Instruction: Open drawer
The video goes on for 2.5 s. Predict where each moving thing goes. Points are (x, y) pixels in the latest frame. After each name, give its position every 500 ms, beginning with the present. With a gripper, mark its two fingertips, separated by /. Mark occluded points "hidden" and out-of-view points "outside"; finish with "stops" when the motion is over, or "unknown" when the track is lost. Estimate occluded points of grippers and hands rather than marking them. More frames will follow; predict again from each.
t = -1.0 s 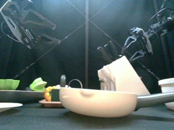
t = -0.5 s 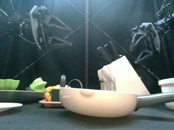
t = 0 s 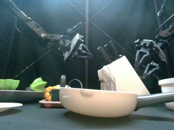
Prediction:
left gripper: (92, 56)/(91, 58) (107, 68)/(104, 69) (109, 71)/(105, 72) (111, 73)/(107, 75) stops
right gripper: (135, 70)/(143, 78) (133, 75)/(139, 83) (132, 78)/(136, 83) (130, 81)/(133, 84) (132, 81)/(133, 83) (138, 80)/(139, 82)

